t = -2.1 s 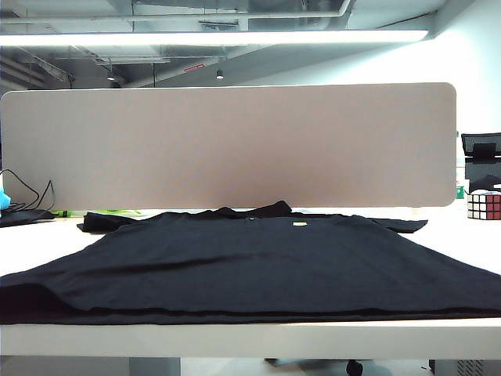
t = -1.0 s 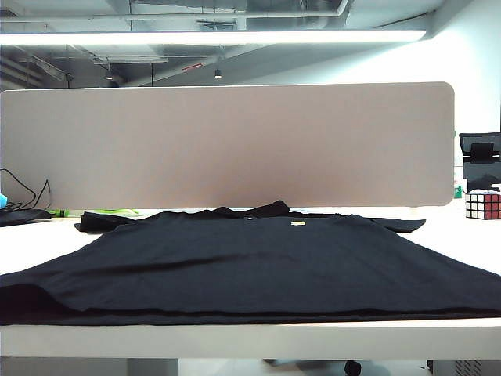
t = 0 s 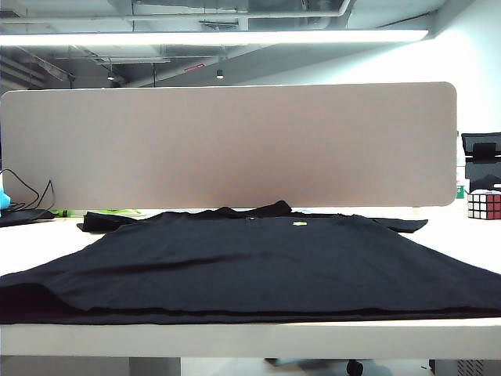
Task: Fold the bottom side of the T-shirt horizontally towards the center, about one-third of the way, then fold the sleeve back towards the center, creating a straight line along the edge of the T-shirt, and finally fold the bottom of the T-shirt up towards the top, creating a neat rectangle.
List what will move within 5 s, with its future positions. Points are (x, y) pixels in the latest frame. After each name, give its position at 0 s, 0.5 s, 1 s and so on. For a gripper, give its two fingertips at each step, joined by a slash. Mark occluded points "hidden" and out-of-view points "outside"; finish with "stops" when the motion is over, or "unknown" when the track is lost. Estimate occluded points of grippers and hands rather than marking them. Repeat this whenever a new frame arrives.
black polo T-shirt: (252, 270) (252, 270) (252, 270) (252, 270) (252, 270) (252, 270) (252, 270) (252, 270) (250, 269) (246, 257) (249, 232)

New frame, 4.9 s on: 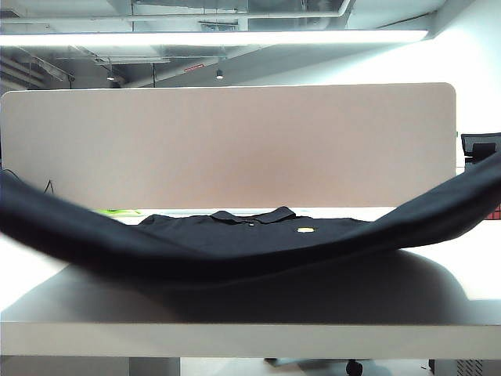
black polo T-shirt: (249, 237) (250, 205) (241, 159) (237, 218) (241, 247) stops
robot's left gripper: outside outside outside (53, 173)/(57, 170) (61, 196)/(87, 177) (18, 194)/(45, 178) (30, 232)/(56, 217) (40, 236)/(64, 223) (49, 237)/(73, 224) (62, 238)/(83, 223) (72, 237)/(76, 234)
robot's right gripper: outside outside outside (411, 153)/(413, 154) (379, 158)/(415, 184) (442, 173)/(477, 193) (437, 202)/(468, 220) (433, 214)/(464, 231) (430, 216)/(461, 233) (427, 215)/(457, 233) (441, 232)/(443, 233)

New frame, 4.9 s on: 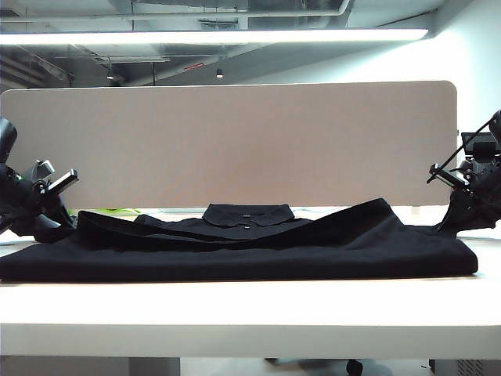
black polo T-shirt: (241, 248) (241, 248) (244, 239) (249, 240) (241, 251) stops
robot's left gripper: (69, 237)/(78, 231) (77, 227)/(80, 225) (158, 168)/(160, 166) (214, 203)/(217, 202) (126, 157)/(142, 149) (6, 199)/(32, 185) outside/(13, 259) outside/(23, 253) outside/(25, 267) (2, 288)/(30, 267) (2, 288)/(31, 266)
robot's right gripper: (440, 231)/(444, 233) (438, 222)/(439, 223) (366, 159)/(367, 160) (284, 158)/(285, 159) (285, 105)/(311, 133) (378, 113)/(414, 147) (415, 208)/(463, 251) (452, 216)/outside (454, 227)/outside (439, 235)/(480, 273) (426, 237)/(465, 273)

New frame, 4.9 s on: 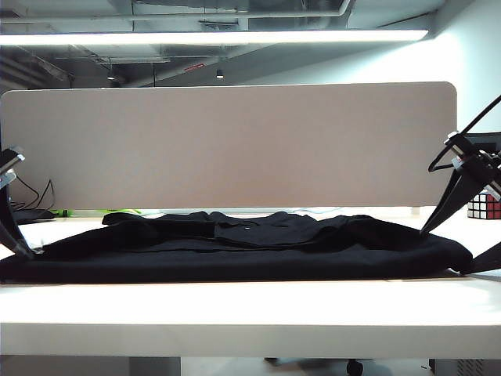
black polo T-shirt: (241, 251) (239, 250) (238, 249) (243, 233) (246, 193) (246, 168) (247, 196) (255, 212) (251, 235) (249, 243) (249, 243)
robot's left gripper: (2, 288)/(31, 267) (10, 287)/(37, 265) (27, 277)/(31, 273) outside/(2, 220) outside outside (76, 133)/(79, 131) (110, 168)/(113, 166) (79, 165)/(94, 153) (52, 79)/(55, 77) (1, 48)/(4, 47)
robot's right gripper: (425, 236)/(465, 273) (431, 241)/(460, 268) (441, 250)/(442, 251) (453, 196)/(454, 197) outside (483, 64)/(484, 65) (417, 135)/(418, 135) (409, 156)/(410, 157) (422, 107)/(443, 135) (465, 34)/(467, 36) outside

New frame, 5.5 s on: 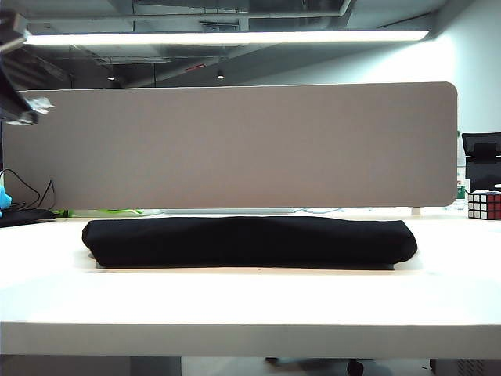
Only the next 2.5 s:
robot's left gripper: (29, 120)/(33, 119) (40, 118)/(44, 117) (26, 98)/(29, 97) outside outside outside

